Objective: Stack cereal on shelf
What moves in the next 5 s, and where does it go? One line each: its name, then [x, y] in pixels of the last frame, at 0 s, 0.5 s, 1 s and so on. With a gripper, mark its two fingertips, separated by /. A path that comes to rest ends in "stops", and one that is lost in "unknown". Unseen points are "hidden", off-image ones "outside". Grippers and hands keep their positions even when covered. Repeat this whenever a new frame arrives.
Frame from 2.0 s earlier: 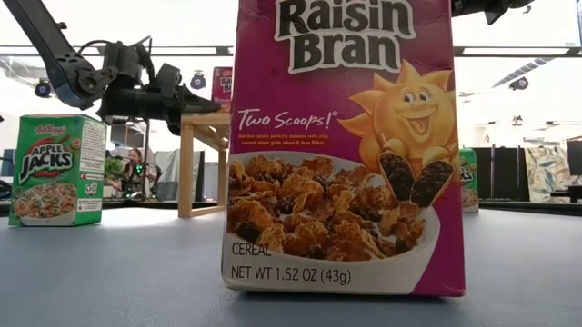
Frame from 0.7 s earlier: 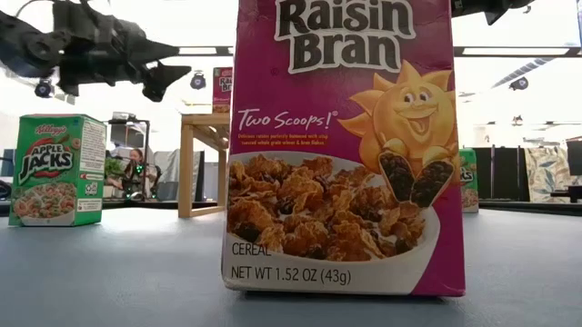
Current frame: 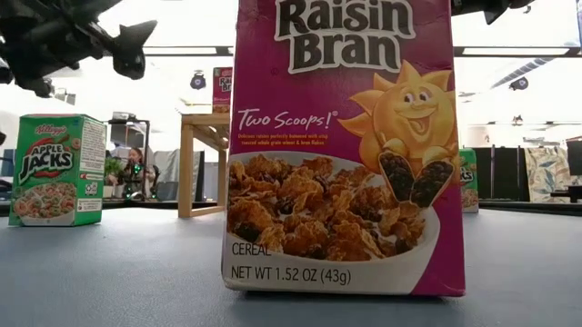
purple Raisin Bran cereal box: [345, 134] [345, 134] [345, 134] [345, 134] [345, 134] [345, 134] [345, 134] [345, 134] [343, 135] [329, 133] [300, 128]
robot's left gripper: [158, 20]/outside [173, 14]/outside [202, 15]/outside outside outside outside outside [321, 30]/outside [306, 78]/outside [294, 77]/[267, 30] [278, 71]/[256, 42]
robot's right gripper: [355, 4]/[349, 22] [355, 4]/[349, 22] [365, 13]/[355, 33] [386, 16]/[372, 39] [385, 3]/[371, 27] stops

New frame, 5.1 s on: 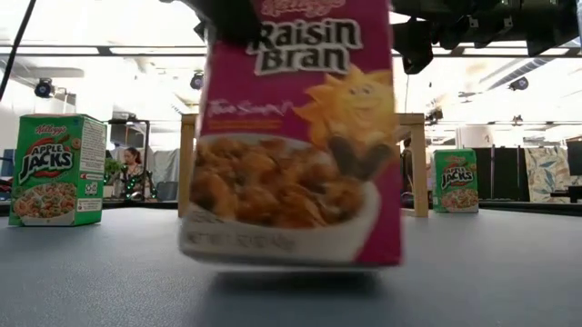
purple Raisin Bran cereal box: [295, 127] [260, 63] [230, 23] [199, 64] [203, 47] [208, 39] [214, 62] [217, 72] [217, 79] stops
robot's left gripper: [269, 66]/[246, 37] [243, 27]/[228, 10] outside [182, 45]/[181, 44] [176, 22]/[174, 21] [191, 25]/[186, 23] [203, 49]/[198, 47] [209, 53]/[203, 52] [208, 65]/[203, 63] [212, 64]/[204, 61] [216, 61]/[209, 57]

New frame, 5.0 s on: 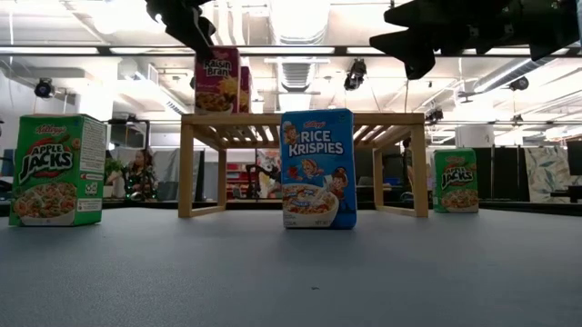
robot's left gripper: [216, 61]/[209, 57] [220, 57]/[215, 55] [221, 61]/[215, 58] [221, 69]/[216, 66] [222, 69]/[214, 65] [223, 55]/[216, 49] [200, 28]/[192, 18] [162, 37]/[155, 26] [152, 56]/[144, 41] [147, 40]/[132, 20] [151, 49]/[136, 30]
robot's right gripper: [384, 19]/[372, 40] [382, 22]/[371, 42] [382, 22]/[371, 42] [383, 22]/[371, 43] [383, 22]/[371, 43] [383, 23]/[372, 43] [383, 23]/[372, 44] [382, 25]/[371, 46] [356, 57]/[350, 74] [329, 93]/[322, 107] [328, 102]/[323, 115]

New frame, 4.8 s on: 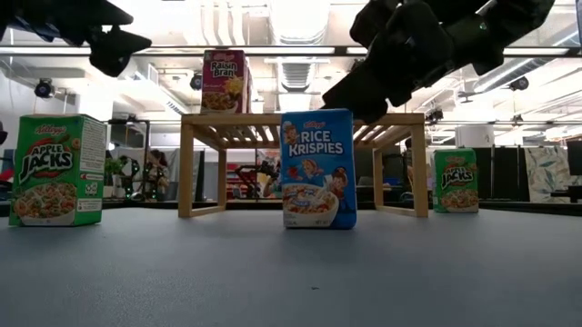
blue Rice Krispies cereal box: [318, 169] [319, 169] [319, 169] [319, 169] [315, 162] [298, 100] [297, 88] [300, 92] [304, 96] [305, 99] [305, 103]
robot's left gripper: [149, 46]/[134, 26] [151, 51]/[136, 31] stops
robot's right gripper: [328, 100]/[323, 113] [328, 100]/[323, 114] [337, 119]/[333, 131] [343, 129]/[339, 139] [340, 127]/[337, 134] [321, 60]/[315, 71] [317, 24]/[315, 31] [328, 51]/[327, 55] [321, 78]/[320, 82] [318, 87]/[317, 90] [319, 86]/[317, 90]

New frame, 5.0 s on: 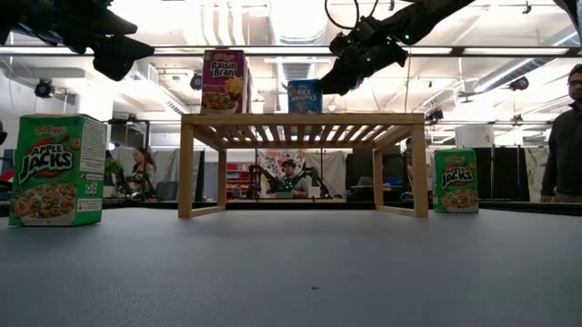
robot's left gripper: [152, 53]/[136, 35] [152, 54]/[136, 36] [152, 54]/[136, 36] [153, 54]/[138, 34] [136, 26]/outside outside [23, 3]/outside outside outside outside outside
robot's right gripper: [319, 86]/[317, 90] [320, 81]/[319, 85] [336, 63]/[335, 70] [342, 49]/[339, 56] [358, 17]/[353, 28] [363, 18]/[356, 29] [357, 13]/[349, 25] outside/[350, 14] outside outside outside

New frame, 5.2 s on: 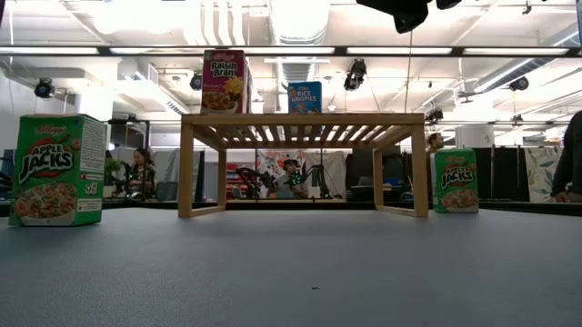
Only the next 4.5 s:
blue Rice Krispies cereal box: hidden hidden hidden hidden hidden [48, 17] [115, 4] [161, 4] [176, 4] [191, 4]
robot's right gripper: outside outside outside outside outside/[360, 2] outside/[361, 7] outside/[349, 4] [303, 11]/[302, 25] outside/[284, 15] outside/[246, 15]

